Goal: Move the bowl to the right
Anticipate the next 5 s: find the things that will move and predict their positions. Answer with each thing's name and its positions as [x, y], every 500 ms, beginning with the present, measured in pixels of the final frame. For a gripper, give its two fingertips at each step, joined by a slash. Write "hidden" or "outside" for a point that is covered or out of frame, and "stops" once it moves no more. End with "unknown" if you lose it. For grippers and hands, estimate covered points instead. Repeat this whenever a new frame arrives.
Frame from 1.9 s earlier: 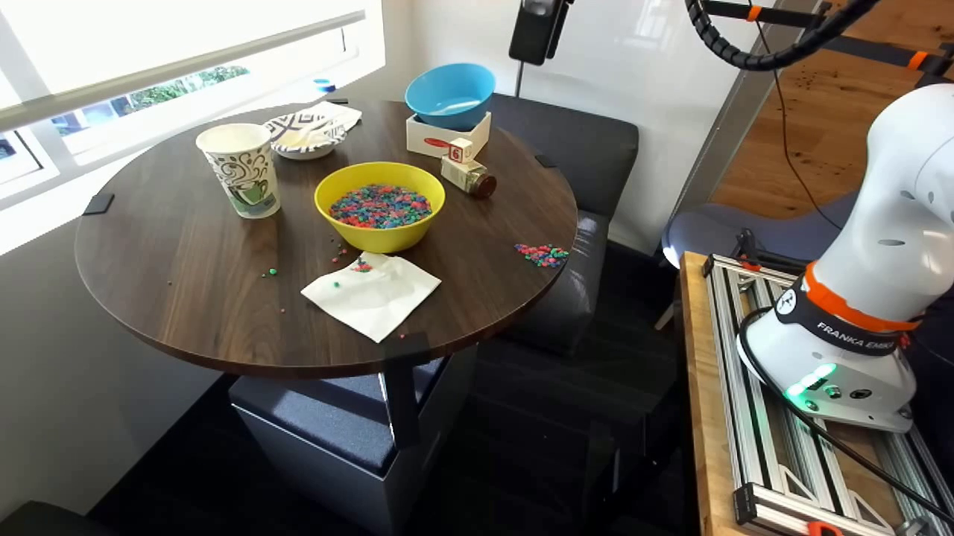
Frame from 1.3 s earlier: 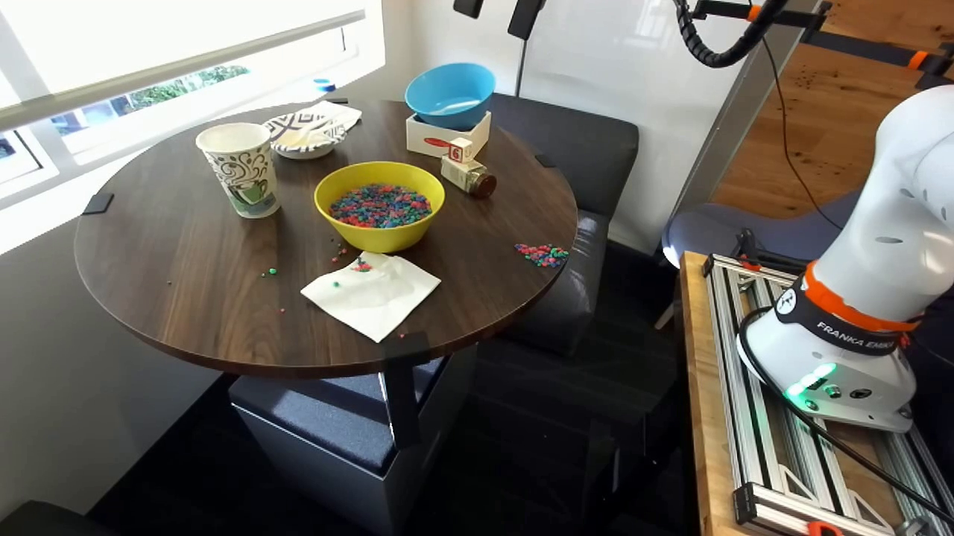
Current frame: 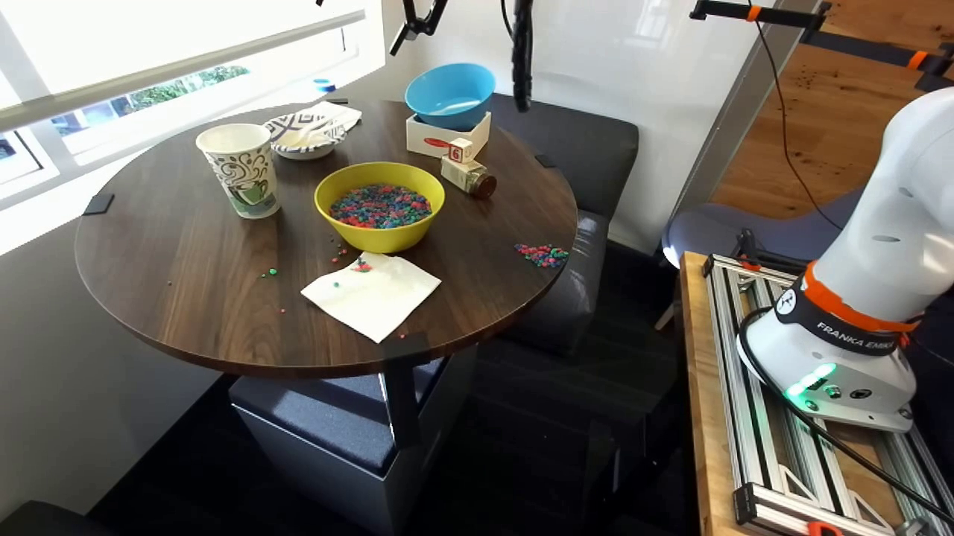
black-and-white patterned bowl with utensils: [304, 134] [304, 134] [304, 134] [304, 134] [304, 134] [304, 134] [304, 134] [304, 134] [301, 134] [281, 116] [250, 82]
gripper: [390, 52]/[322, 8] [384, 48]/[317, 4] [380, 41]/outside [375, 49]/[321, 8] [368, 57]/[318, 19] [368, 98]/[325, 67] [355, 135]/[312, 107] [361, 149]/[320, 127] [348, 150]/[324, 138] [330, 140]/[324, 138] [292, 82]/[289, 80]

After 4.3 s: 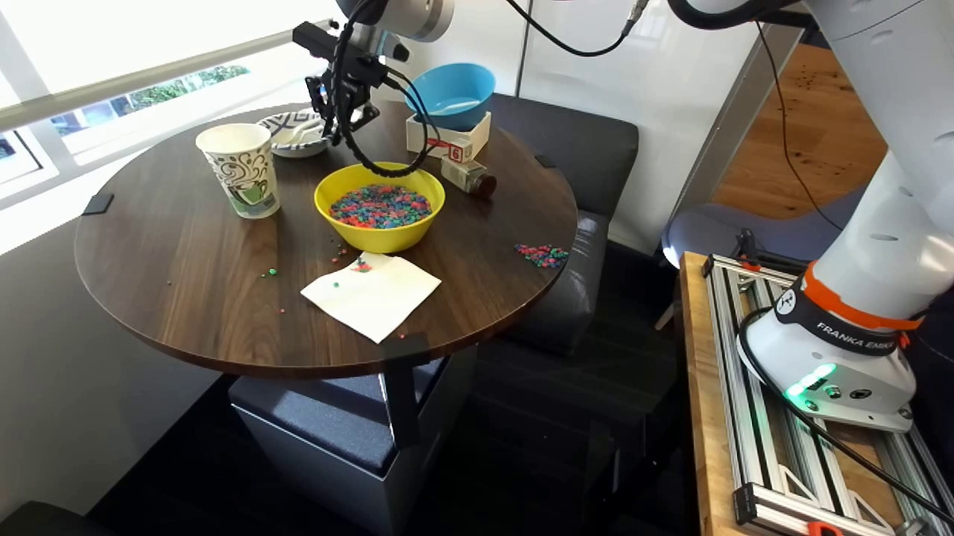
black-and-white patterned bowl with utensils: [295, 132] [265, 98] [244, 43] [270, 5] [338, 8] [405, 29] [472, 70] [518, 98] [519, 106] [521, 129] [522, 152]
gripper: [337, 146]/[327, 141] [312, 120]/[308, 118] [285, 38]/[281, 35] outside outside [465, 43]/[462, 39] [549, 110]/[547, 107] [557, 112]/[555, 108] [557, 125]/[555, 123] [560, 157]/[554, 152] [579, 154]/[550, 133]

